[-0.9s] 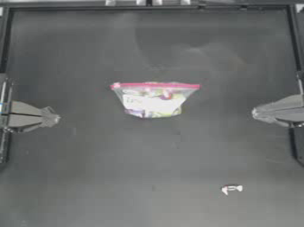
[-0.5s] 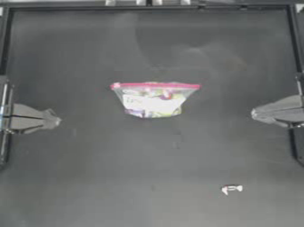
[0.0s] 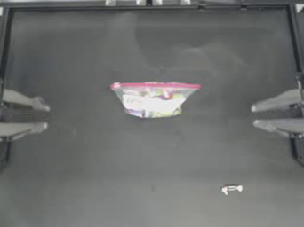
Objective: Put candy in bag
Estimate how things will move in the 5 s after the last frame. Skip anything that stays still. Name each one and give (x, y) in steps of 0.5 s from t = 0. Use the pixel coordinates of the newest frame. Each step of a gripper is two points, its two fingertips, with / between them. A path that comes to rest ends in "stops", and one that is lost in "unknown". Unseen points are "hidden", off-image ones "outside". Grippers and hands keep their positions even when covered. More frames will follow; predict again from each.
left gripper: (49, 109)/(47, 125) (50, 104)/(48, 129) (51, 98)/(49, 132) (52, 97)/(49, 131) (52, 97)/(50, 130) (52, 97)/(50, 129) (53, 96)/(52, 129) (54, 96)/(53, 128) stops
right gripper: (252, 109)/(254, 123) (244, 85)/(244, 110) (236, 61)/(233, 97) (209, 58)/(208, 93) (182, 54)/(183, 89) (156, 51)/(158, 86) (140, 54)/(142, 88) (130, 58)/(133, 90) (123, 63)/(127, 94) (116, 71)/(122, 99) (115, 74)/(122, 101)

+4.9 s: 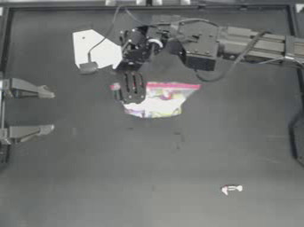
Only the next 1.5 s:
right gripper: (114, 73)/(122, 100) (117, 77)/(123, 102) (118, 81)/(123, 100) (119, 86)/(122, 97)

